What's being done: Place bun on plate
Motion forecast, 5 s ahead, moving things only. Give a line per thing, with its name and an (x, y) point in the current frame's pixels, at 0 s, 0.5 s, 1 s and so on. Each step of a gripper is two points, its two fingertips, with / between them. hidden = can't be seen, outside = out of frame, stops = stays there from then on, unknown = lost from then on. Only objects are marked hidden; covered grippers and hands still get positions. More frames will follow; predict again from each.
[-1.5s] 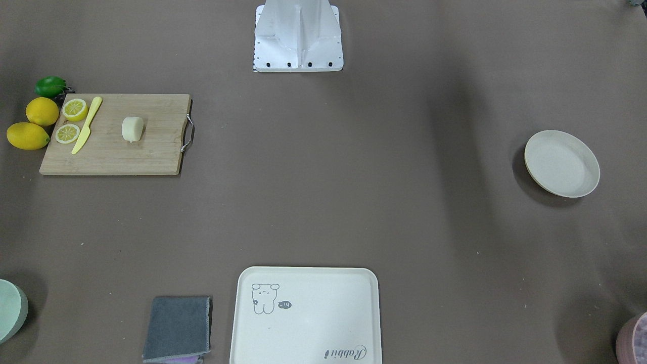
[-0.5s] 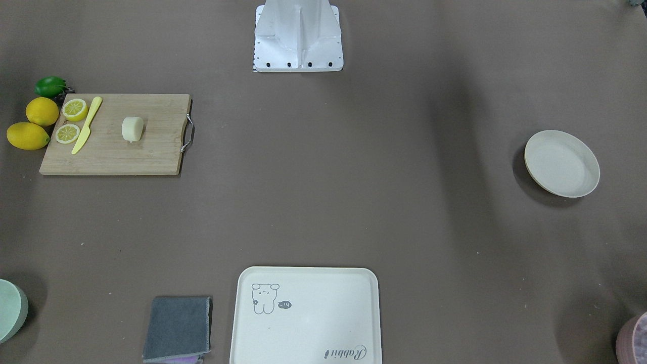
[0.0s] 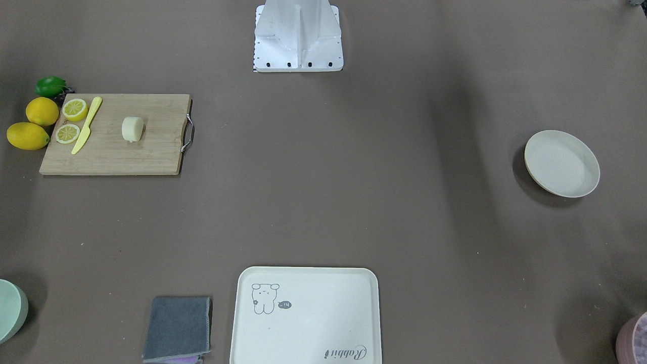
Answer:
round white plate: (562, 164) (562, 164) (562, 164) (562, 164) (562, 164) (562, 164) (562, 164) (562, 164) (559, 162) (556, 161) (537, 165)
robot's left gripper: outside outside outside outside outside/(646, 138) outside/(639, 150) (642, 163)/(611, 158) (617, 167)/(587, 163) (600, 168)/(581, 165) (588, 166)/(586, 166) (598, 170)/(596, 169)

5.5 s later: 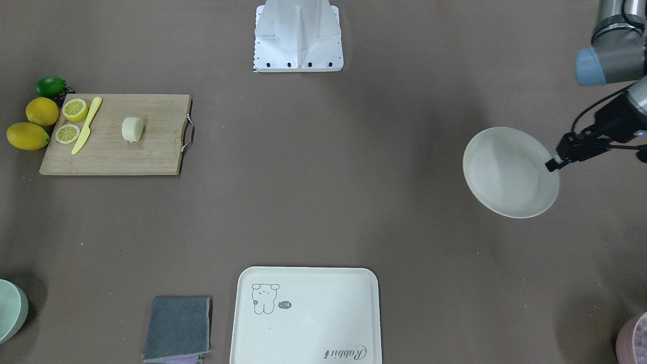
pale white bun: (132, 128) (132, 128) (132, 128) (132, 128) (132, 128) (132, 128) (133, 130) (141, 132) (188, 134) (235, 136) (269, 149)
round white plate: (512, 172) (397, 182) (319, 170) (302, 167) (298, 166) stops
robot's left gripper: (552, 169)/(551, 169) (435, 175)/(434, 175) (354, 162)/(352, 163) (329, 153)/(328, 154) (341, 157)/(325, 159) (357, 161)/(327, 165) (369, 166)/(339, 171) (373, 165)/(342, 170) (409, 172)/(377, 175) (470, 181)/(436, 183) (489, 184)/(454, 186)
robot's right gripper: outside (32, 170)/outside (124, 148)/(83, 152) (148, 140)/(110, 143) (142, 135)/(105, 138) (144, 130)/(108, 132) (148, 128)/(114, 129) (135, 133)/(127, 133) (164, 130)/(159, 131) (232, 135)/(228, 135) (270, 152)/(267, 152)

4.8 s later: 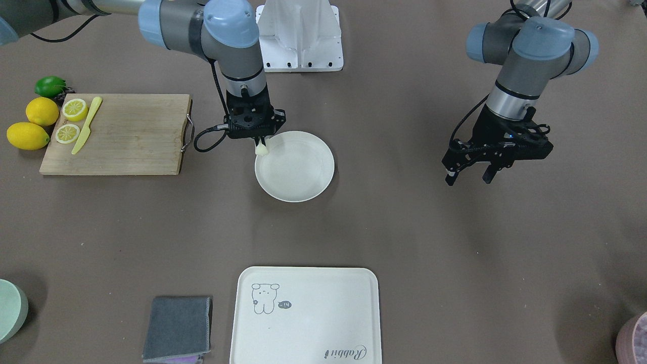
pale white bun: (261, 145) (280, 156) (294, 162) stops
robot's left gripper: (483, 182)/(449, 184) (502, 187)/(467, 190) (508, 189)/(474, 194) (510, 190)/(476, 196) (513, 186)/(481, 192) (597, 170)/(557, 170) outside outside stops
robot's right gripper: (260, 144)/(256, 145) (285, 161)/(282, 161) (293, 162)/(284, 163) (307, 150)/(273, 153) (278, 147)/(237, 148) (96, 181)/(42, 187) outside outside outside outside outside

